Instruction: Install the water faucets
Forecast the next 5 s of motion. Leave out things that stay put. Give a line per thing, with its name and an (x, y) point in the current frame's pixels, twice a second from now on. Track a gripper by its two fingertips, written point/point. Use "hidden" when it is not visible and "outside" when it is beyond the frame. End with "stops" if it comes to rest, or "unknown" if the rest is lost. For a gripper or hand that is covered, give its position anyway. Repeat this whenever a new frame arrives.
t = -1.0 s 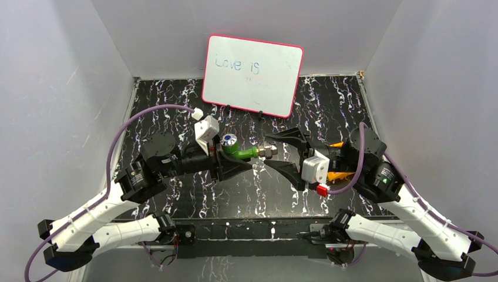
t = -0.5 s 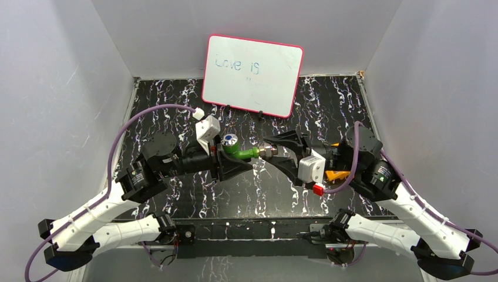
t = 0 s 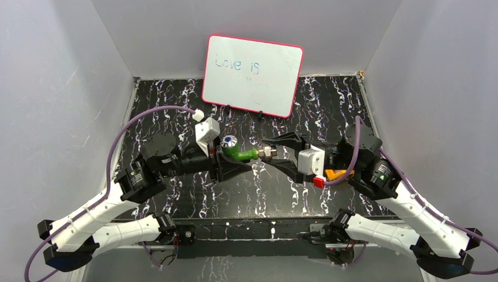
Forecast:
robot's left gripper: (251, 161)/(252, 166) (248, 159)/(250, 165) (245, 149)/(246, 156) (246, 148)/(248, 155) (249, 152)/(250, 158) (252, 158)/(254, 163) (250, 161)/(252, 166) (250, 162)/(252, 167) (250, 161)/(251, 166) (247, 153)/(248, 160) (245, 148)/(247, 155)
robot's right gripper: (260, 159)/(261, 142) (256, 162)/(257, 145) (252, 157)/(253, 145) (254, 158)/(256, 140) (264, 161)/(267, 132) (263, 164)/(265, 135) (263, 162)/(264, 138) (262, 160)/(262, 143) (261, 162)/(262, 145) stops

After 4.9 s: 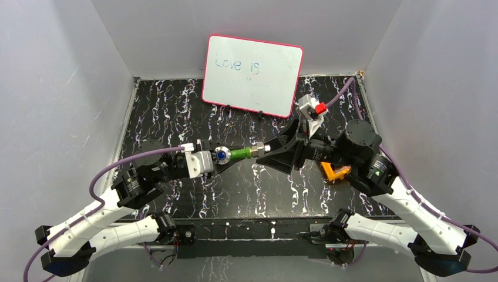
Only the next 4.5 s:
silver hex pipe fitting: (261, 150) (261, 150) (258, 143) (262, 147) (267, 151) (269, 153) stops
robot's left gripper: (245, 149)/(247, 156) (245, 150)/(246, 157) (243, 149)/(245, 155) (247, 155)/(249, 160) (251, 159)/(252, 164) (252, 160)/(254, 165) stops
robot's right gripper: (255, 158)/(256, 147) (260, 161)/(262, 138) (270, 163)/(273, 133) (268, 167)/(270, 139) (266, 169)/(267, 141) (265, 172)/(264, 146) (265, 171)/(264, 146) (264, 170)/(263, 144) (263, 167)/(263, 144) (262, 164)/(262, 147)

